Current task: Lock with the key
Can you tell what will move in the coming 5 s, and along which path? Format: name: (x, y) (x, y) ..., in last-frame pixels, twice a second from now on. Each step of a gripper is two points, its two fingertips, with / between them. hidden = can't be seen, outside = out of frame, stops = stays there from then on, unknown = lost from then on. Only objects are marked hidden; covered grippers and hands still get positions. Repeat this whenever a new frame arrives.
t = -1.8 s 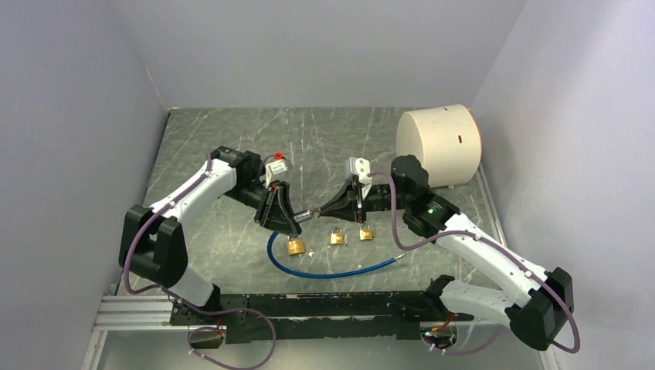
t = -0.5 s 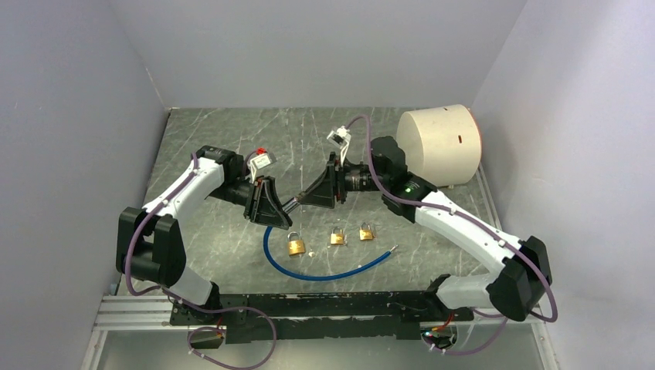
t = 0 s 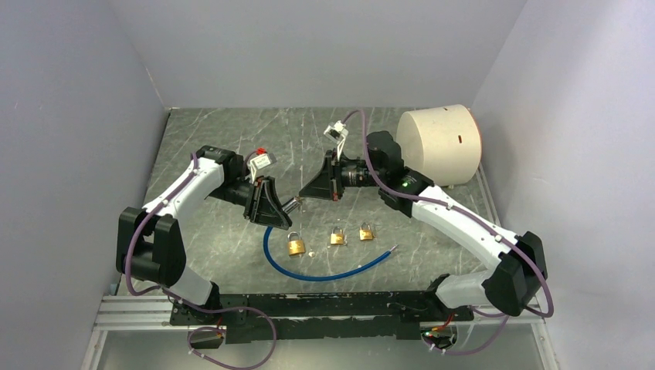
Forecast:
robot's right gripper: (300, 193)/(300, 193) (293, 191)/(293, 191) (298, 193)/(302, 193) (300, 191)/(306, 191) (299, 190)/(302, 190) (305, 196)/(309, 196) (335, 176)/(347, 178) (310, 190)/(314, 189) (299, 192)/(300, 192) (292, 189)/(294, 189) (299, 190)/(306, 190)

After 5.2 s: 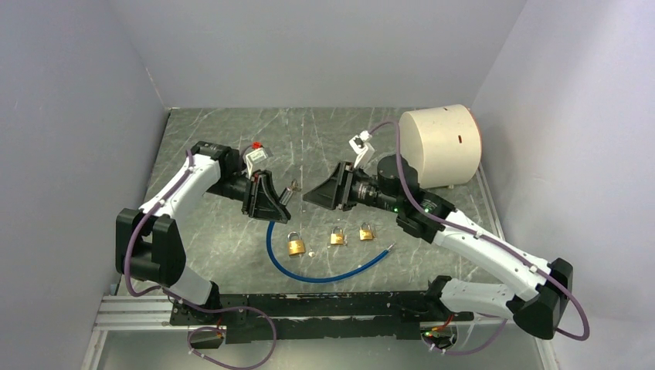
robot's left gripper: (290, 217)/(288, 219) (290, 216)/(288, 219) (290, 216)/(288, 219) (289, 211)/(284, 218) (269, 193)/(265, 210) (220, 164)/(229, 183) (196, 134)/(213, 161) (178, 154)/(206, 159) (203, 177)/(222, 171) (256, 205)/(270, 213) (282, 210)/(297, 225)
robot's right gripper: (304, 197)/(311, 196) (287, 199)/(293, 197) (282, 192)/(290, 191) (280, 192)/(285, 192) (287, 199)/(292, 199) (292, 200)/(297, 200) (297, 202)/(302, 202) (301, 201)/(306, 201) (301, 202)/(306, 202) (304, 189)/(310, 191) (307, 188)/(312, 190)

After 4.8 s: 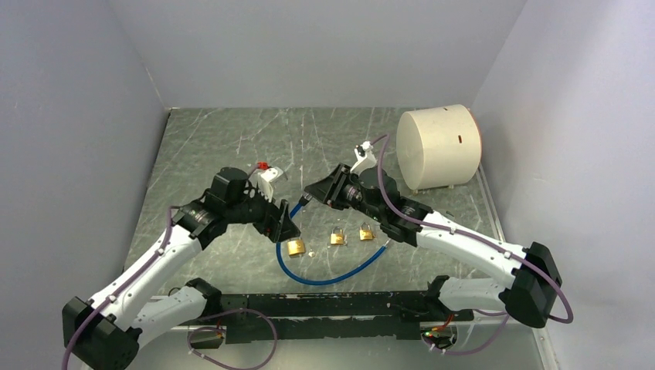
small silver key: hidden hidden (323, 186) (324, 186) (325, 185) (325, 185) (327, 184) (330, 184) (333, 185) (335, 186) (336, 190)
robot's left gripper: (283, 216)/(299, 231) (291, 209)/(298, 217) (302, 216)/(303, 218) (301, 215)/(302, 217) (300, 214)/(301, 216) (300, 215)/(301, 216) (301, 216)/(302, 217) (302, 217)/(303, 218) (307, 207)/(308, 209) (311, 219)/(312, 220) (310, 222)/(311, 223)
robot's right gripper: (307, 189)/(312, 190) (306, 189)/(312, 191) (310, 190)/(316, 192) (334, 200)/(344, 205) (378, 233)/(389, 241) (383, 251)/(392, 257) (383, 253)/(388, 256) (382, 243)/(383, 243) (359, 221)/(359, 220) (339, 220)/(339, 219) (334, 218)/(334, 217)

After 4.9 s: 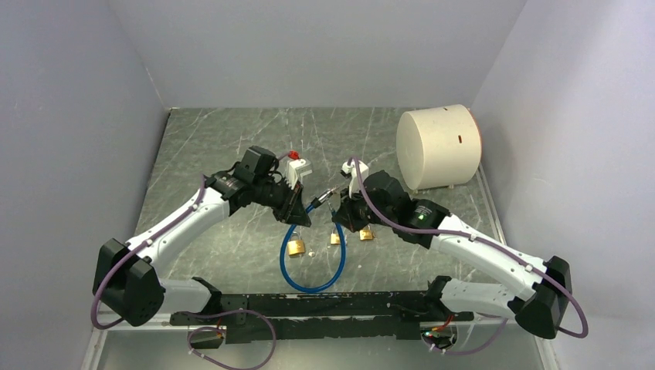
blue cable lock: (313, 246) (309, 245) (309, 245) (309, 243) (309, 241) (308, 239) stops

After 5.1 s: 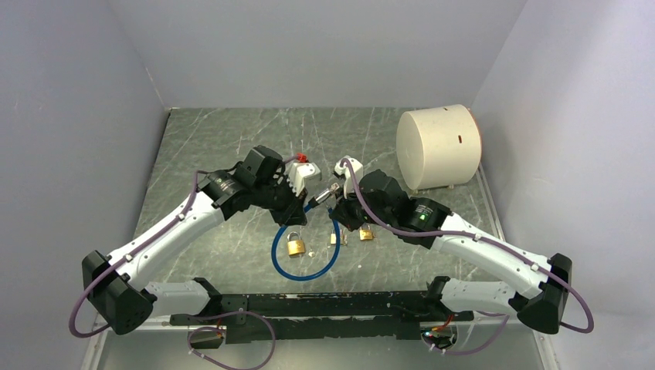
blue cable lock: (306, 236) (304, 241) (300, 243) (304, 241) (311, 246) (317, 250) (319, 256) (318, 262) stops
small silver key: (337, 187) (337, 192) (329, 196) (329, 195) (329, 197) (329, 199) (329, 205) (331, 211) stops
robot's left gripper: (305, 220)/(307, 222) (302, 222)/(303, 224) (297, 224)/(298, 226) (302, 228)/(303, 230) (305, 236)/(306, 238) (314, 240)/(315, 241) (313, 237)/(314, 238) (313, 244)/(314, 245) stops
robot's right gripper: (332, 214)/(332, 213) (328, 220)/(329, 219) (324, 217)/(324, 217) (326, 215)/(326, 214) (327, 222)/(327, 221) (332, 218)/(332, 218) (330, 223)/(330, 223) (330, 230)/(330, 229) (324, 231)/(330, 227) (335, 204)/(349, 204) (330, 203)/(337, 207)

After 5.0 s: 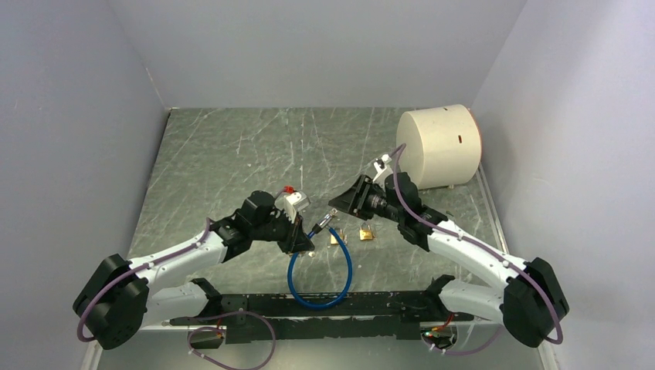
blue cable lock: (319, 264) (322, 264) (342, 275) (344, 279) stops
small silver key: (334, 213) (334, 212) (336, 210) (338, 214) (340, 217) (341, 219) (342, 221) (344, 221) (345, 224) hidden hidden
robot's left gripper: (313, 245)/(314, 246) (314, 244)/(315, 246) (317, 243)/(318, 244) (316, 240)/(321, 245) (326, 231)/(330, 237) (328, 237)/(330, 241) (325, 237)/(329, 242) stops
robot's right gripper: (330, 202)/(337, 206) (332, 207)/(335, 208) (334, 204)/(334, 204) (336, 209)/(336, 209) (338, 211)/(339, 211) (341, 212)/(341, 212) (343, 217)/(344, 218) (343, 216)/(350, 220) (343, 220)/(347, 222) (343, 220)/(344, 220) (340, 218)/(352, 225)

